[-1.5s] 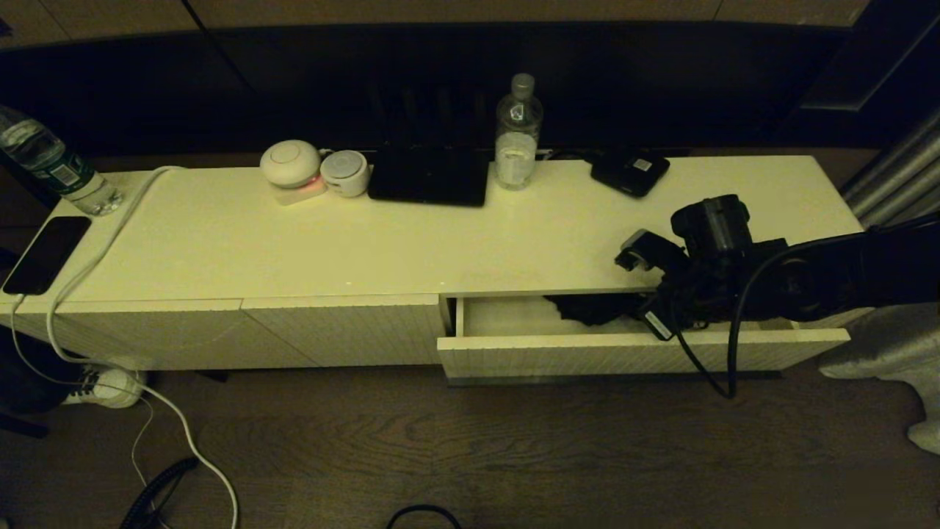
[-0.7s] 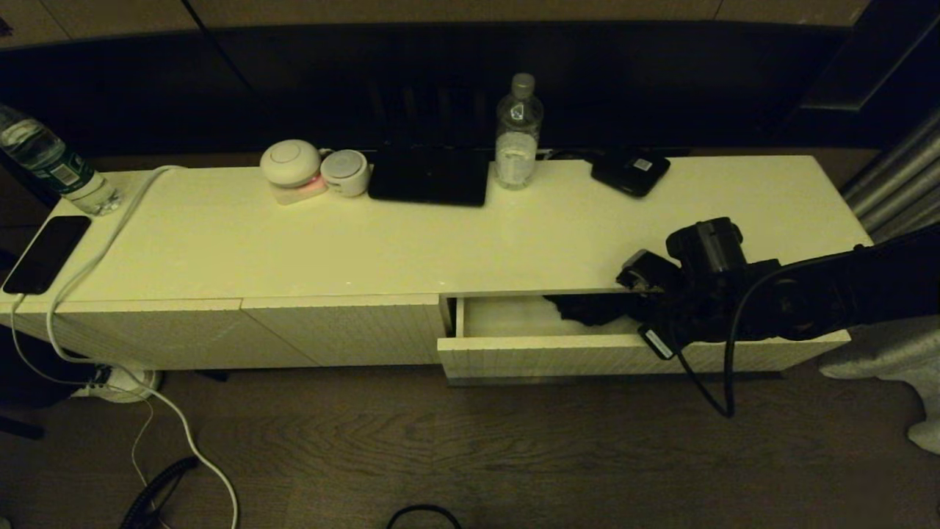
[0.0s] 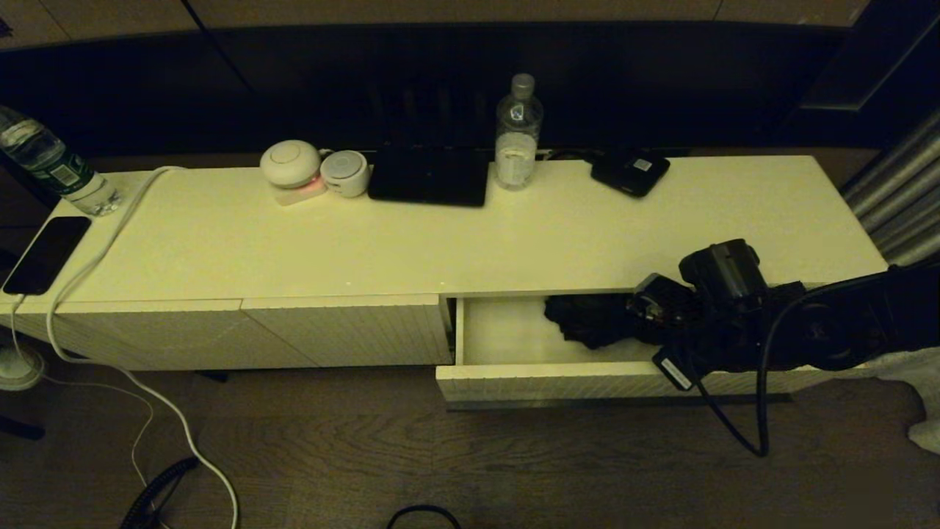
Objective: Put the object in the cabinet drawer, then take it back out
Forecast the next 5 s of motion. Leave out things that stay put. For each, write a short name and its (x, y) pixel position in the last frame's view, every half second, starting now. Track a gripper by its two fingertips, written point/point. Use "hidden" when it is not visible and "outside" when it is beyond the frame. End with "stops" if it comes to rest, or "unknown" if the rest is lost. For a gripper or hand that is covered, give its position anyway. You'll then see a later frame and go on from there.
white cabinet drawer: (636, 336) (639, 348) (642, 360) (645, 371) stops
black folded umbrella: (617, 307) (620, 321) (623, 335) (626, 349) stops
robot's right gripper: (667, 357)/(668, 356) (677, 388)/(678, 387) (682, 418)/(683, 417) (693, 444)/(695, 443) (686, 411)/(687, 410) (670, 343)/(672, 343) (651, 346)/(652, 346) (627, 356)/(663, 357) (602, 338)/(655, 337) (595, 335)/(652, 328) (601, 331)/(664, 322)

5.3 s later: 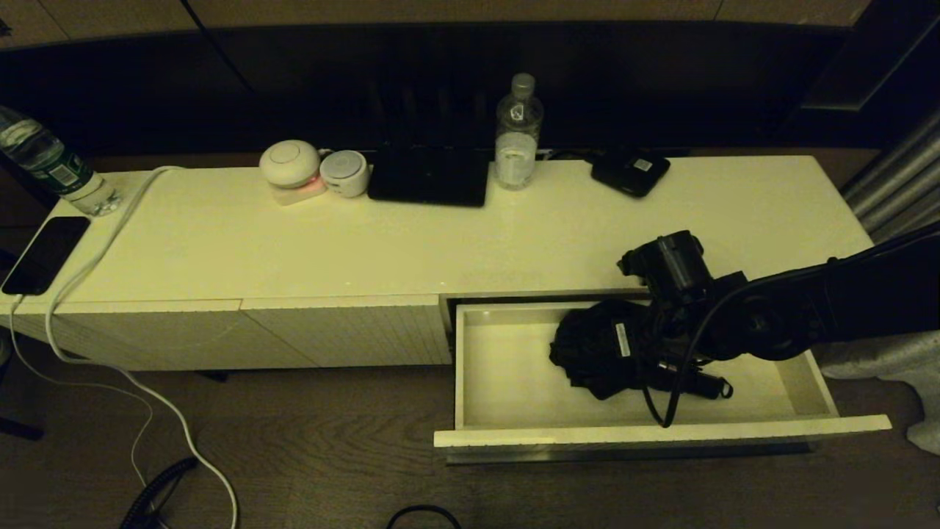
robot's right gripper: (602, 342)/(667, 334) (596, 346)/(661, 339) (608, 354)/(647, 350) (625, 360)/(626, 360) (633, 342)/(635, 342) (644, 339)/(646, 339) (621, 346)/(663, 341) (600, 338)/(656, 332) (598, 335)/(658, 328) (601, 335)/(665, 329) (592, 326)/(658, 341)

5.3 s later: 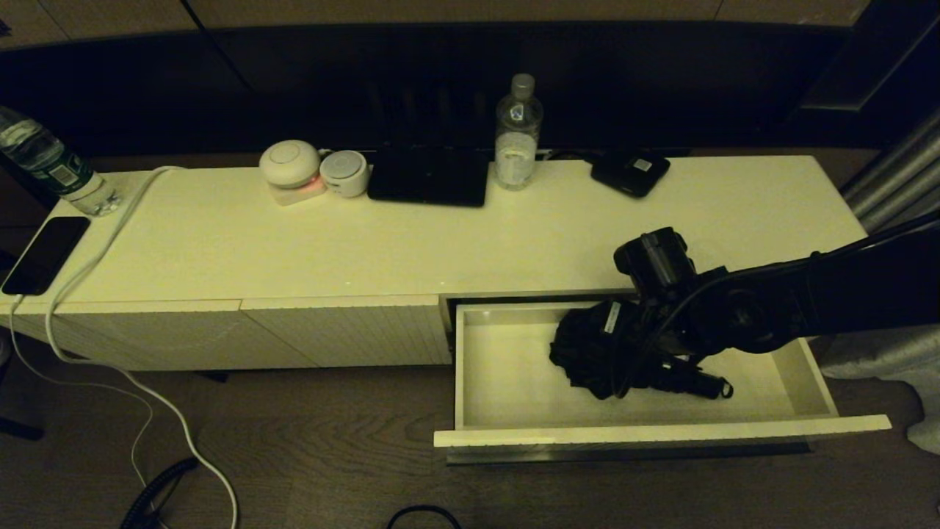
black folded umbrella: (627, 356) (627, 356) (627, 356) (628, 356) (629, 357) (630, 358) (632, 351) (636, 335) (641, 293) (647, 250) (643, 219)
robot's right gripper: (594, 323)/(658, 349) (610, 320)/(669, 356) (619, 329)/(675, 369) (623, 332)/(674, 369) (643, 349)/(652, 355) (648, 354)/(651, 356) (648, 339)/(651, 341) (648, 318)/(652, 320) (665, 272)/(670, 273) (675, 227)/(680, 229) (657, 192)/(661, 192)

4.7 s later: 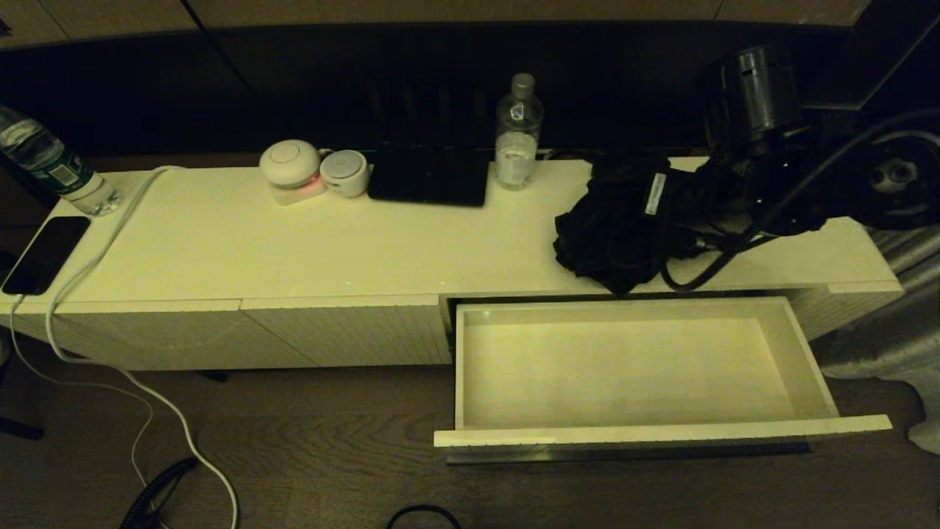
black folded umbrella: (649, 229) (637, 213) (626, 209) stops
robot's right gripper: (666, 207)/(671, 208) (648, 185)/(652, 185) (637, 185)/(641, 185) (642, 207)/(646, 207) (632, 191)/(675, 193) (651, 170)/(714, 175) (653, 161)/(728, 166) (677, 175)/(757, 182) (708, 259)/(749, 262) (774, 417)/(776, 417) outside

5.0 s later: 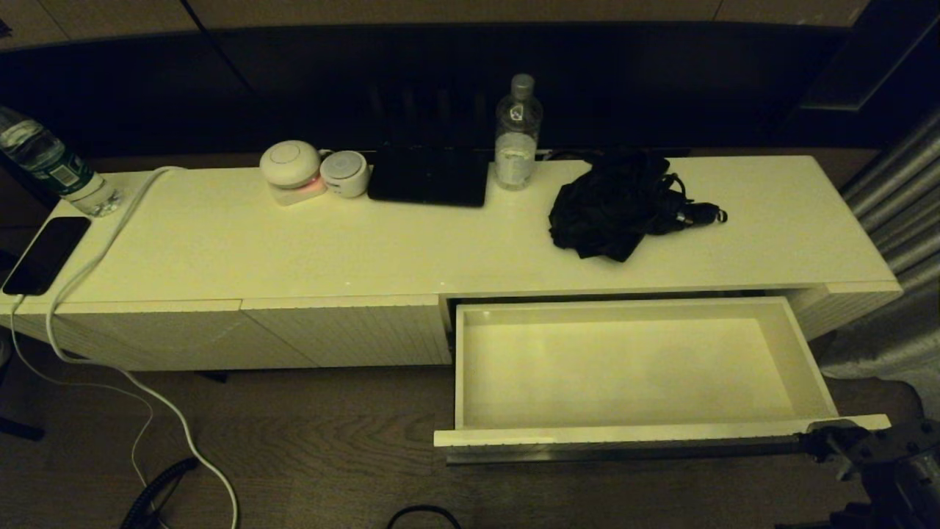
white cabinet drawer: (646, 378) (646, 378) (646, 376) (644, 366) (640, 348) (636, 335) (631, 322) (629, 315) (627, 308) (625, 301) (624, 300)
robot's right gripper: outside outside (698, 466)/(700, 466) (675, 424)/(677, 424) (658, 405)/(659, 405) (638, 387)/(639, 387) (626, 360)/(628, 360) (626, 342)/(627, 342) (626, 334)/(628, 334) (623, 323)/(625, 323) (621, 325)/(622, 325)

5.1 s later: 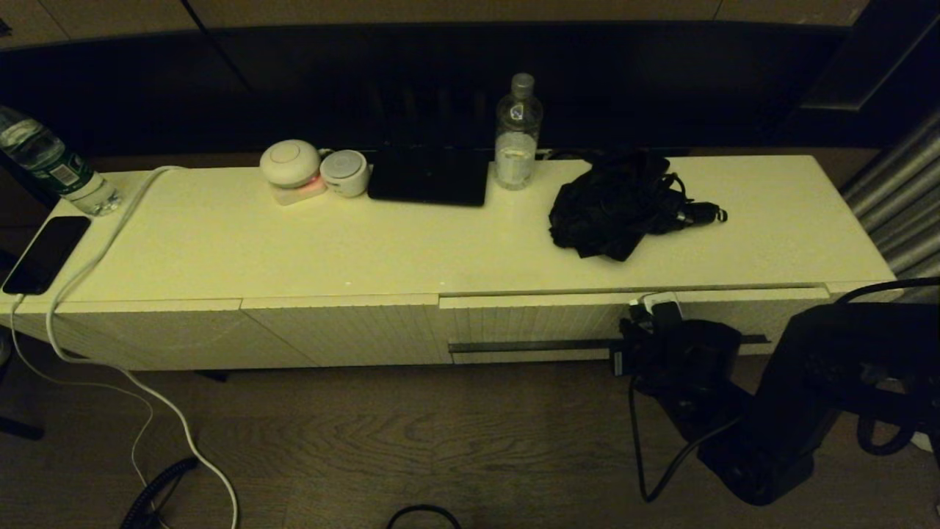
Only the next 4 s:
robot's right gripper: (623, 325)/(624, 324) (673, 311)/(675, 311) (897, 309)/(900, 309) outside outside outside outside stops

